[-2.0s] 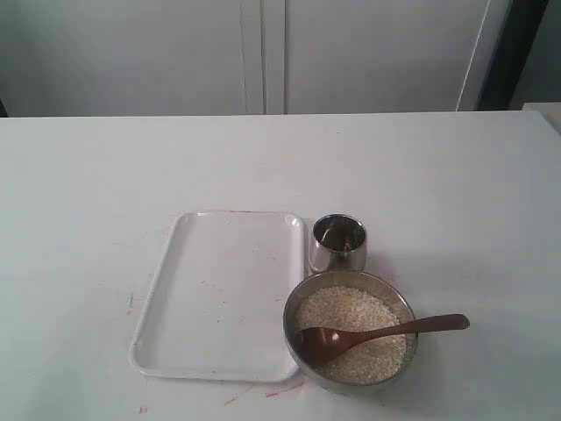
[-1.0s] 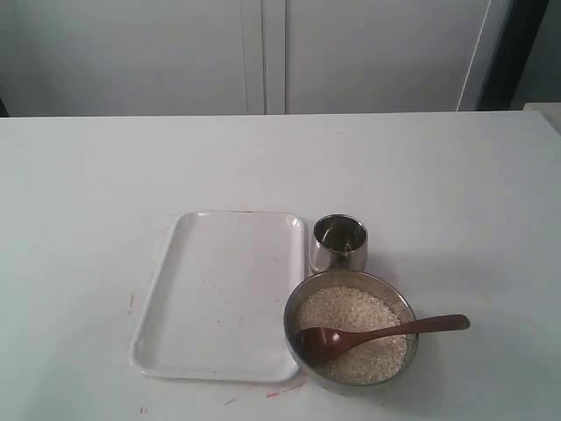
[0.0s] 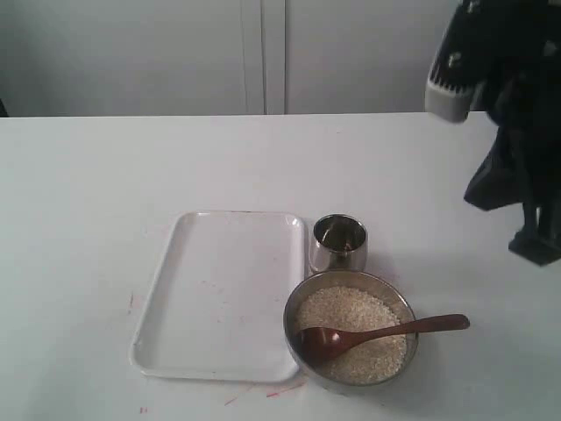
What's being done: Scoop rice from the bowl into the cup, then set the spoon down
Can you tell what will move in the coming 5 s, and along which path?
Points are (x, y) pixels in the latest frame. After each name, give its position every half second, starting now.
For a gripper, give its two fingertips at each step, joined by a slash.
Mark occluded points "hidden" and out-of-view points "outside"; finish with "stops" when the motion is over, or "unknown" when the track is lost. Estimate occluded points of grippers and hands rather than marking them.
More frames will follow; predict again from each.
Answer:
brown wooden spoon: (377, 335) (377, 335) (377, 335) (377, 335) (377, 335) (377, 335) (379, 328) (396, 308) (448, 292) (456, 291) (434, 300)
robot's right gripper: (475, 199)/(475, 198) (454, 276)/(454, 276) (457, 303)/(455, 258) (465, 339)/(450, 281) (450, 361)/(433, 308) (437, 370)/(422, 321) (437, 349)/(432, 329) (431, 346)/(438, 331) (528, 331)/(544, 315) (535, 400)/(549, 381) (511, 298)/(513, 276)

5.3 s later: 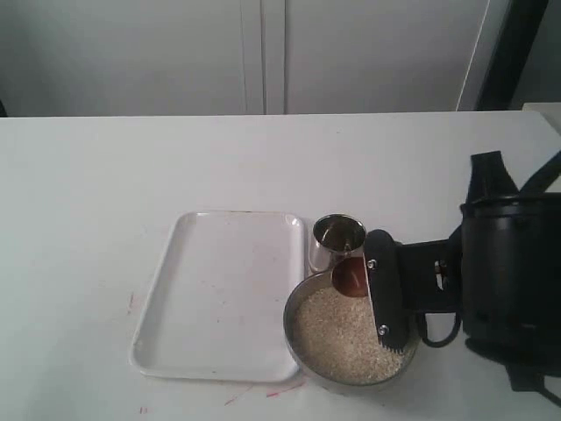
brown wooden spoon: (421, 305) (413, 308) (409, 316) (411, 325) (415, 331) (420, 336) (426, 342) (413, 288) (407, 228) (413, 219) (417, 222)
robot's right gripper: (502, 280)/(498, 259) (487, 266)/(480, 247) (470, 259)/(461, 241) (476, 282)/(467, 264) (459, 317)/(453, 297) (482, 355)/(480, 334) (494, 407)/(500, 387) (487, 366)/(497, 348) (462, 254)/(472, 240) (473, 256)/(479, 240) (478, 257)/(482, 242)

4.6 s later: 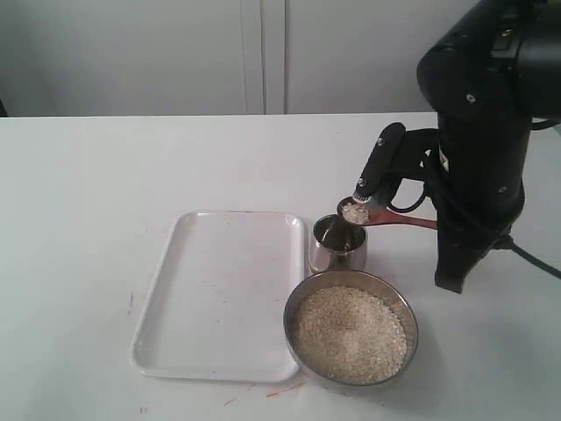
brown wooden spoon: (414, 221) (417, 223) (413, 213) (411, 203) (413, 192) (407, 189) (407, 179) (397, 171) (396, 161) (381, 197) (353, 232)
robot's right gripper: (473, 257)/(478, 242) (478, 256)/(483, 241) (470, 233)/(471, 217) (473, 219)/(473, 203) (474, 203)/(473, 186) (467, 188)/(464, 171) (471, 174)/(467, 157) (454, 164)/(448, 147) (457, 137)/(450, 121) (440, 211)/(446, 195) (386, 300)/(401, 289)

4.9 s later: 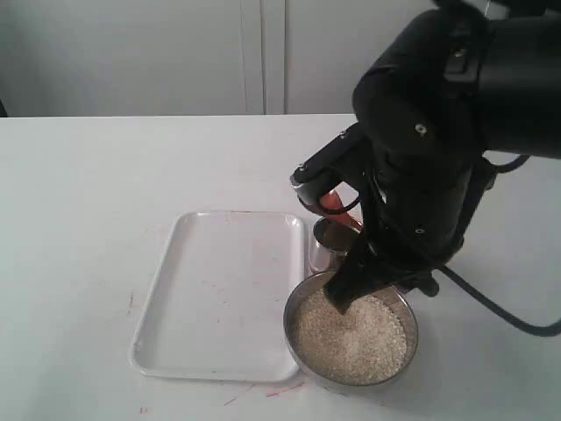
brown wooden spoon: (366, 235) (301, 220) (235, 204) (214, 218) (223, 252) (230, 261) (232, 268) (233, 275) (234, 280) stops
robot's right gripper: (400, 285)/(414, 273) (323, 321)/(341, 313) (170, 252)/(190, 253) (213, 289)/(229, 289) (214, 303)/(230, 303) (222, 303)/(237, 303) (224, 309)/(239, 309) (223, 311)/(238, 311) (220, 311)/(241, 310) (210, 318)/(241, 317) (207, 256)/(210, 256)

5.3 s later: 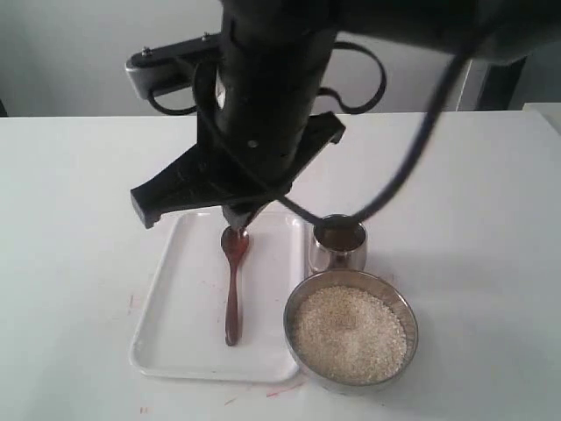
robot's right gripper: (234, 219)/(234, 218) (348, 236)/(348, 235) outside outside outside (556, 225)/(556, 225) outside outside outside stops

